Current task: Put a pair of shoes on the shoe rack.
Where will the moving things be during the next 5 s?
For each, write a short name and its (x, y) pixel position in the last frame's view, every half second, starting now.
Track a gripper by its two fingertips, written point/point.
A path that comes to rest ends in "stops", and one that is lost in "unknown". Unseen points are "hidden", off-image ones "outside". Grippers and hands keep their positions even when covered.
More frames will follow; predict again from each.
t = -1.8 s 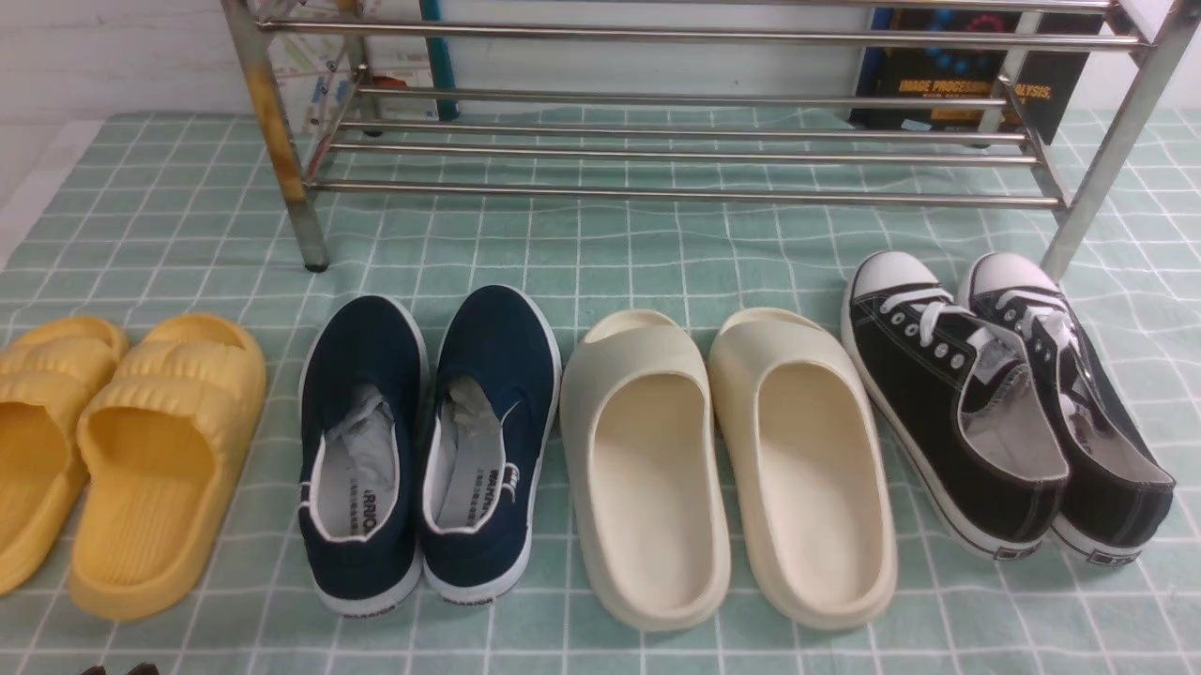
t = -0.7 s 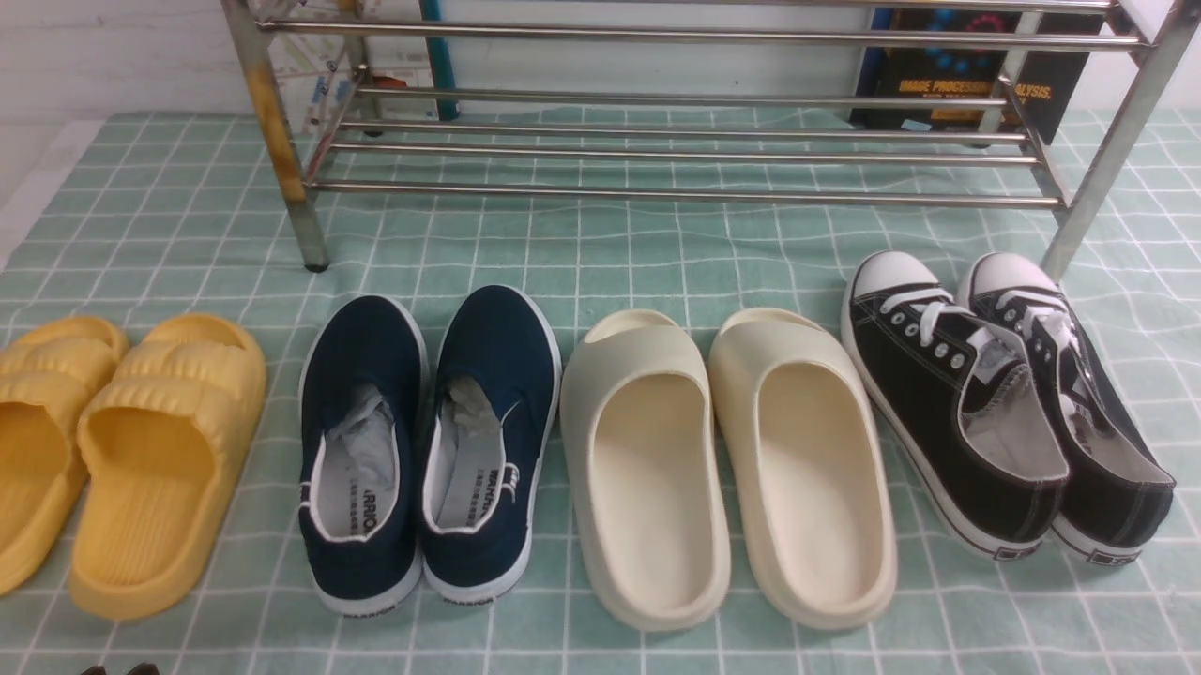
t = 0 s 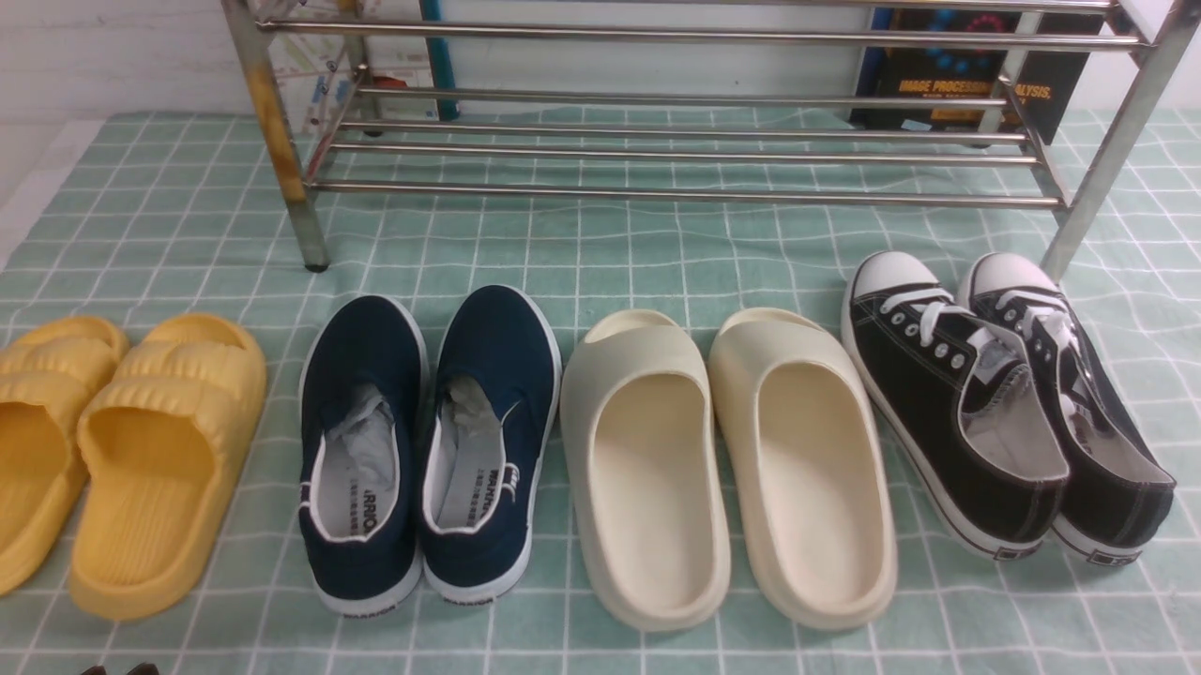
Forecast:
black canvas sneaker: (953, 405) (953, 405) (954, 405) (961, 392) (959, 326) (883, 176) (844, 141) stops
black canvas sneaker: (1064, 407) (1064, 407) (1064, 407) (1065, 407) (1068, 407) (1068, 407) (1068, 407) (1068, 407) (1075, 402) (1094, 389) (1093, 295)
robot's right gripper: outside outside (1186, 387)/(1197, 386) (941, 480)/(991, 464) (949, 372)/(952, 371) (844, 228)/(847, 228) (804, 173)/(836, 167) (919, 110)/(997, 93) (1070, 431)/(1144, 419) (1103, 426)/(1106, 426) (1114, 245)/(1117, 244)

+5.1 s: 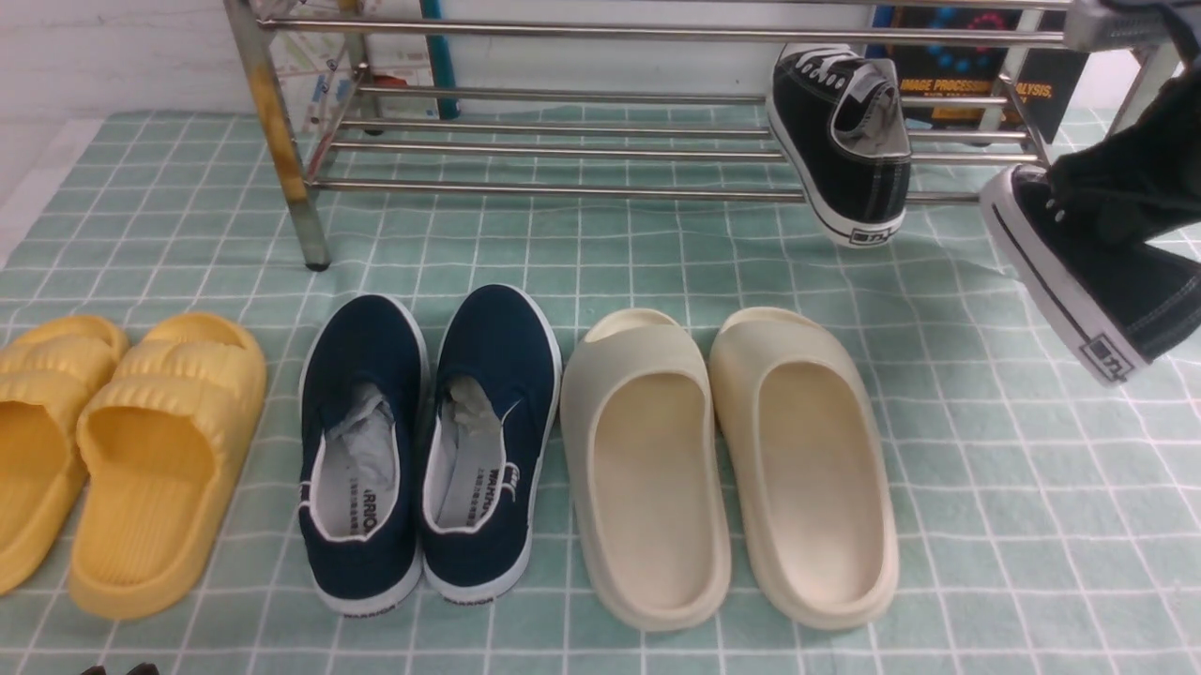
black canvas sneaker: (1092, 272) (1061, 276) (1040, 265) (1049, 198) (1022, 156) (987, 127) (970, 110) (978, 102) (973, 116) stops
robot's right gripper: (1108, 228)/(1111, 228) (1025, 199)/(1028, 198) (1035, 236)/(1038, 235) (1060, 151)/(1063, 149) (1040, 109)/(1043, 107) (1002, 92)/(1005, 90) (984, 112)/(987, 110) (990, 104)/(993, 102) (951, 145)/(1008, 125) (965, 134)/(1030, 129) (944, 145)/(956, 144)

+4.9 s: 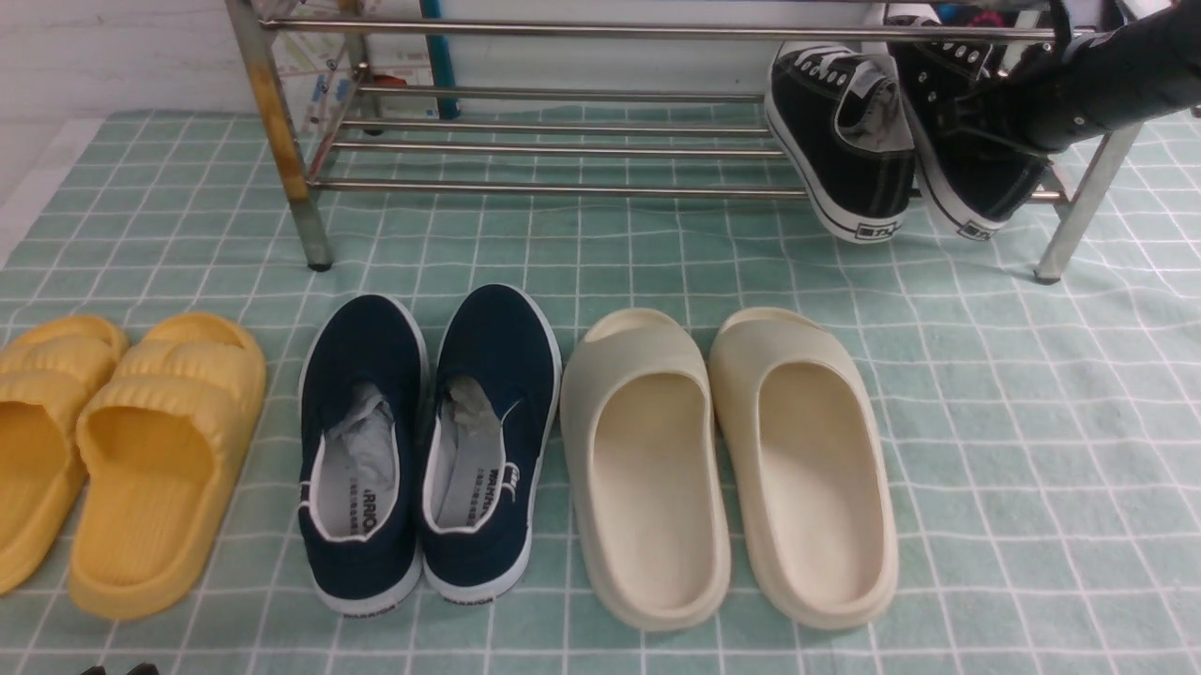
black canvas sneaker: (966, 124) (985, 124) (978, 126) (968, 130) (949, 141) stops
robot's right gripper: (938, 144)/(965, 142) (967, 121)/(969, 121) (960, 153)/(961, 152) (954, 134)/(964, 131) (955, 75)/(995, 66) outside outside outside outside outside outside

